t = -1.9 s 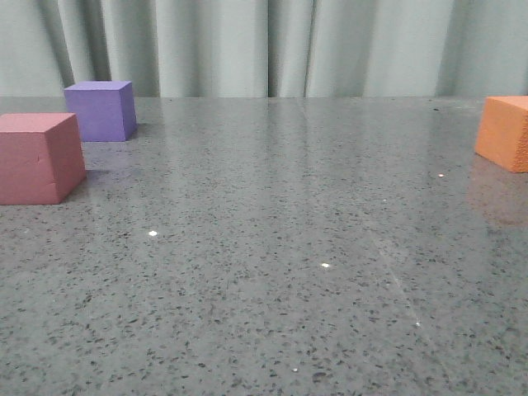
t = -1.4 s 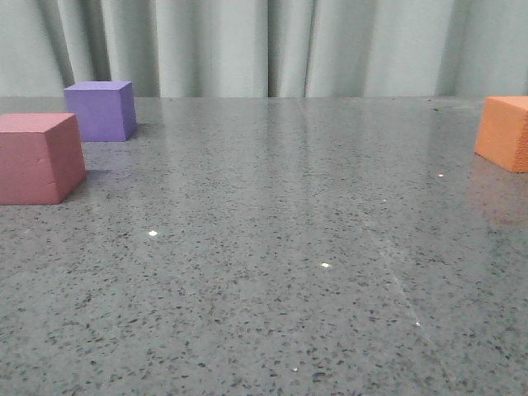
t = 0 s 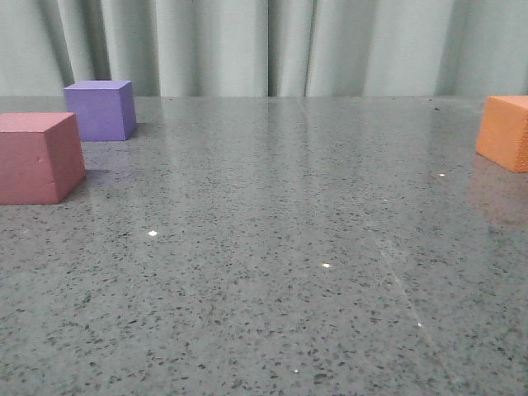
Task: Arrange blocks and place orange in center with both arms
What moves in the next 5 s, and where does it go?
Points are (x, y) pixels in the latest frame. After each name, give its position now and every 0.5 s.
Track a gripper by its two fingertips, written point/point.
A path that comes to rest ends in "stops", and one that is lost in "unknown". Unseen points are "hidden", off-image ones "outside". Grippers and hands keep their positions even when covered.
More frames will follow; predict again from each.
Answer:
orange foam block: (513, 134) (513, 134) (513, 134) (513, 134) (502, 124) (444, 77) (369, 61) (288, 94) (257, 119) (252, 130) (252, 130)
robot's right gripper: outside outside outside (512, 89)/outside (501, 133)/outside (476, 96)/(522, 101) (324, 42)/(369, 54) (244, 86)/(292, 92) (238, 121)/(285, 125) (226, 118)/(286, 123) (251, 20)/(319, 25)

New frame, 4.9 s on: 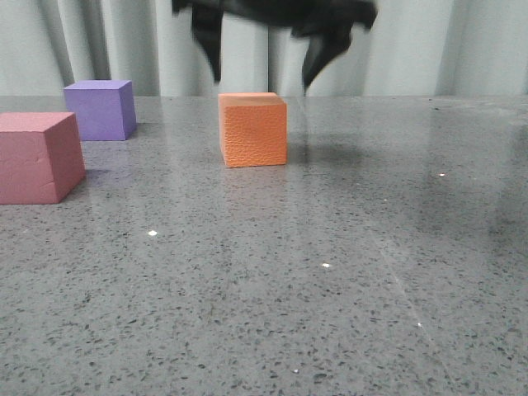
robot's right gripper: (236, 65)/(301, 71) outside outside outside outside outside outside outside outside stops

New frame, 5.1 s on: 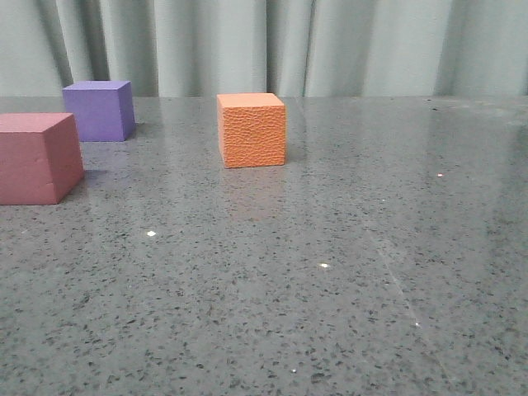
orange foam block: (252, 130) (252, 130) (252, 130) (252, 130) (252, 130) (252, 130) (252, 130) (252, 130) (252, 130) (237, 92) (222, 54)
robot's left gripper: outside outside outside outside outside outside (236, 22)/(303, 14) (216, 55)/(282, 49) (222, 107)/(285, 105) (230, 127)/(275, 125) (204, 51)/(247, 52)

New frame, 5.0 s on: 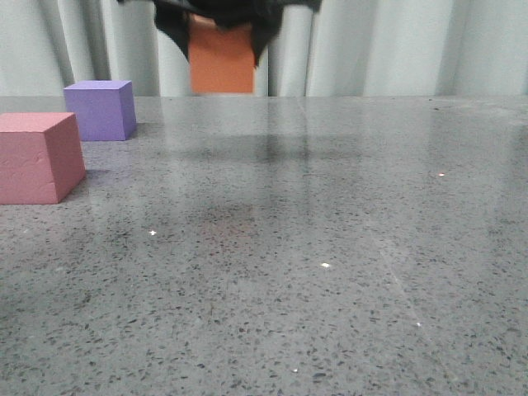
orange foam block: (222, 54) (114, 16) (28, 42) (45, 69) (64, 104) (71, 125) stops
robot's left gripper: (204, 51)/(247, 52) outside/(145, 6) (6, 30)/(55, 33) (33, 54)/(78, 54) (53, 95)/(95, 96) (64, 121)/(105, 123) (61, 121)/(102, 124) (41, 128)/(108, 134) (7, 2)/(83, 1) outside outside

